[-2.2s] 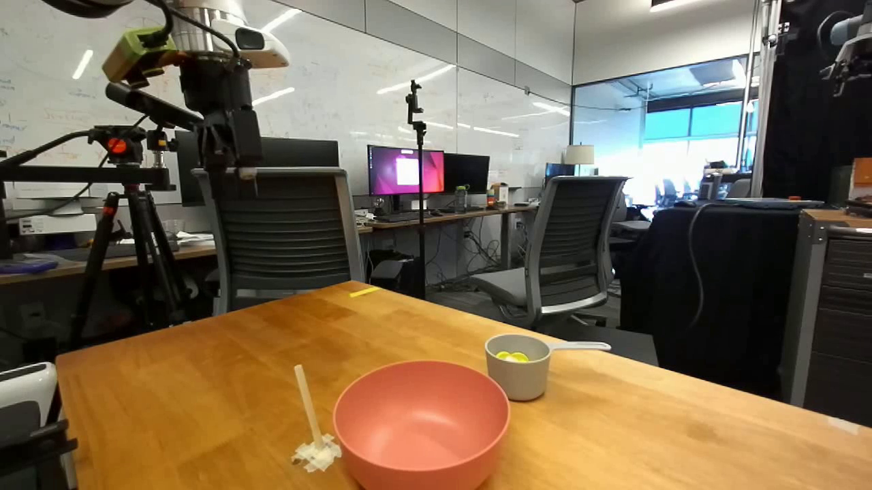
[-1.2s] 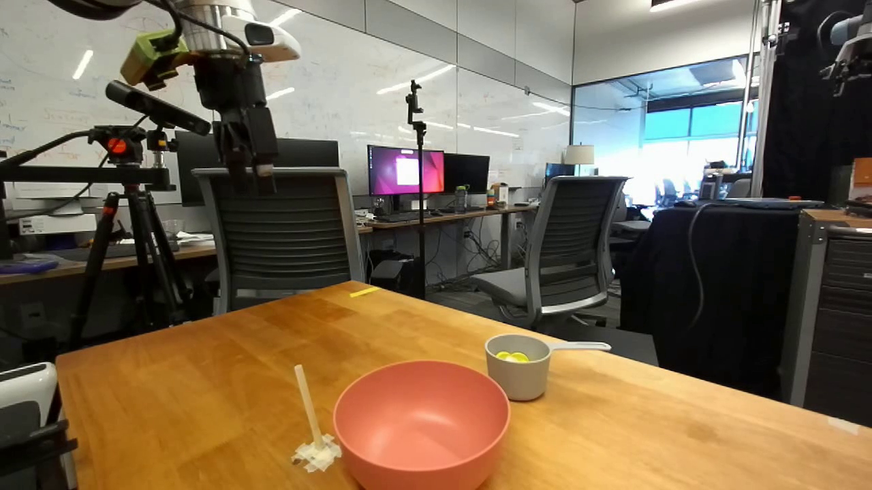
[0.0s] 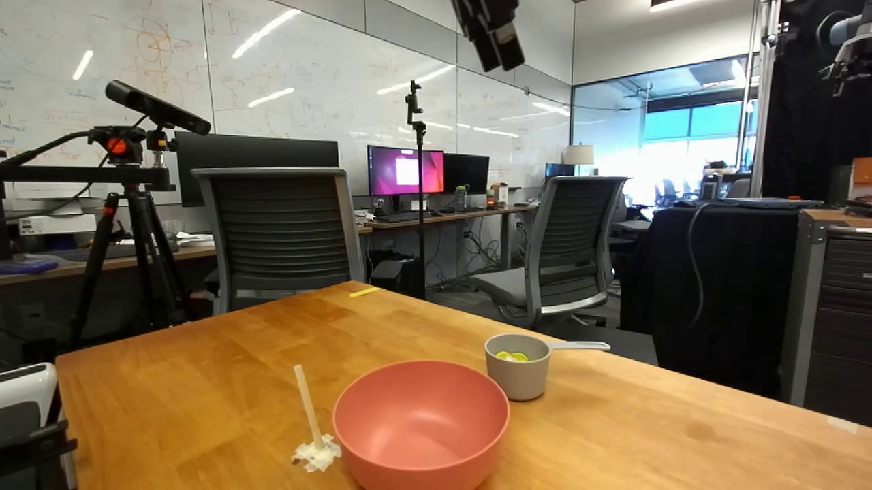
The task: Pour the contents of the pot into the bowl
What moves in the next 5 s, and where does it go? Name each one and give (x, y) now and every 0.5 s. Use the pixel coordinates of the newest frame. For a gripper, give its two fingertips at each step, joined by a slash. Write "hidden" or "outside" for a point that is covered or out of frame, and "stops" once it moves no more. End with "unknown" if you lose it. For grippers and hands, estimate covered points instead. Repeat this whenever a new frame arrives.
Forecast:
gripper: (517, 66)/(496, 69) (584, 65)/(555, 69) (575, 73)/(548, 76) (594, 105)/(567, 109) (625, 167)/(594, 167) (604, 230)/(576, 223) (599, 275)/(568, 266) (617, 310)/(582, 297) (607, 331)/(573, 315) (591, 344)/(559, 327) (592, 353)/(559, 336)

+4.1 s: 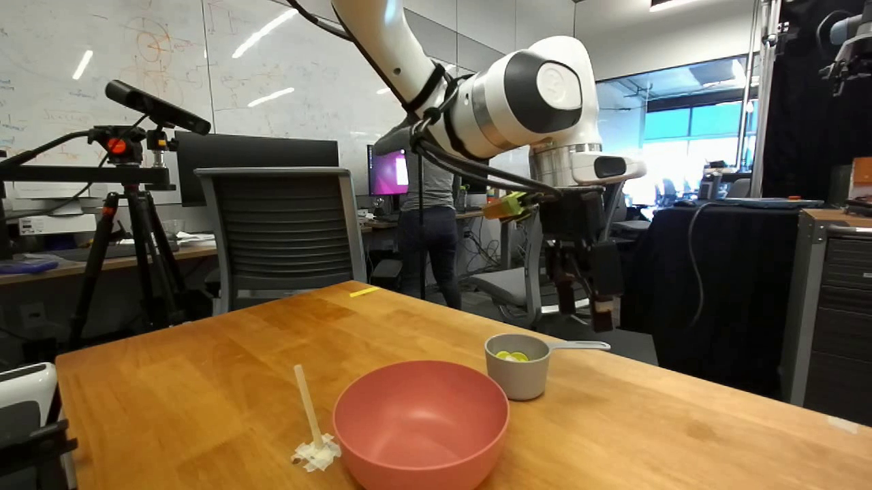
gray pot with handle: (522, 365) (522, 365) (522, 365) (522, 365) (522, 365) (522, 364) (523, 363) (526, 362) (540, 340) (541, 332) (541, 354)
yellow and white chips: (515, 367) (515, 367) (515, 367) (515, 367) (515, 367) (515, 367) (516, 366) (519, 365) (533, 344) (534, 336) hidden
gripper: (604, 331)/(570, 316) (590, 347)/(558, 330) (592, 352)/(560, 335) (592, 353)/(562, 337) (596, 358)/(565, 340) (594, 361)/(576, 350) (590, 357)/(583, 352) (593, 356)/(585, 351) (609, 330)/(600, 326) (613, 317)/(603, 315) (617, 332)/(605, 331)

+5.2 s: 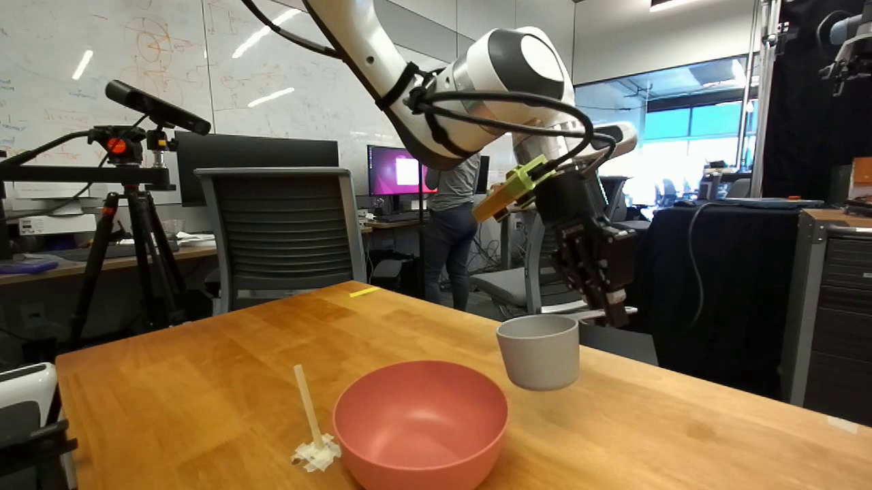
gray pot with handle: (544, 350) (555, 347) (526, 408) (513, 373) (500, 338) (502, 342) (456, 366) (456, 353) (455, 339) (459, 334) (463, 320)
gripper: (621, 324)/(608, 323) (638, 308)/(622, 312) (610, 359)/(592, 365) (561, 311)/(548, 323) (569, 291)/(558, 306) (572, 284)/(564, 301) (532, 299)/(528, 317) (520, 290)/(518, 309) (517, 267)/(518, 287) (513, 263)/(516, 283) (504, 254)/(508, 273)

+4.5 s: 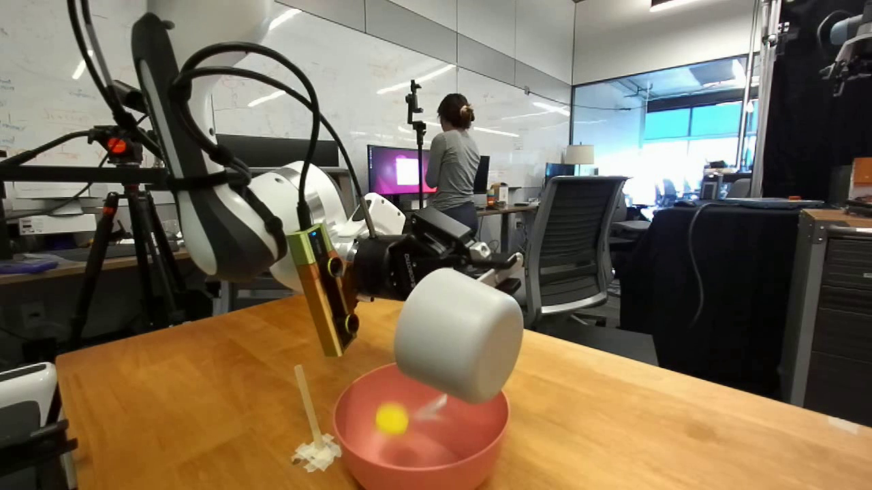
gray pot with handle: (459, 333) (463, 319) (468, 304) (471, 290) (471, 296) (470, 302) (480, 286) (482, 267) (482, 262) (477, 264) (484, 271)
yellow and white chips: (432, 384) (429, 400) (426, 415) (424, 430) (422, 436) stops
gripper: (513, 263)/(516, 283) (504, 253)/(508, 272) (504, 239)/(510, 258) (503, 231)/(510, 250) (495, 245)/(502, 263) (494, 247)/(501, 265) (492, 237)/(500, 253) (485, 227)/(495, 242) (481, 223)/(490, 238) (475, 226)/(484, 240) (507, 226)/(513, 243)

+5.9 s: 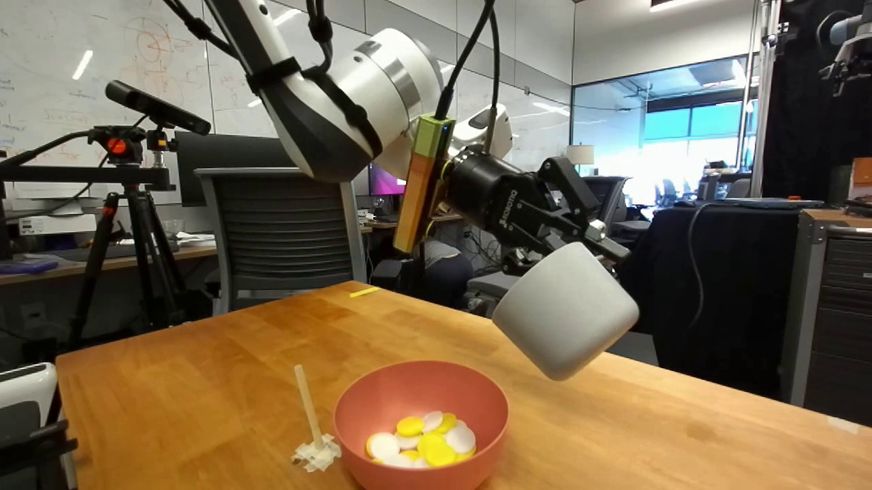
gray pot with handle: (565, 310) (560, 327) (557, 295) (570, 297) (562, 316) (544, 342) (526, 369) (523, 372) stops
gripper: (624, 257)/(614, 275) (649, 276)/(634, 286) (662, 264)/(649, 266) (662, 284)/(656, 279) (644, 325)/(640, 317) (625, 339)/(621, 331) (601, 381)/(598, 372) (600, 390)/(597, 382) (603, 391)/(592, 368) (613, 354)/(590, 324) (599, 298)/(560, 281)

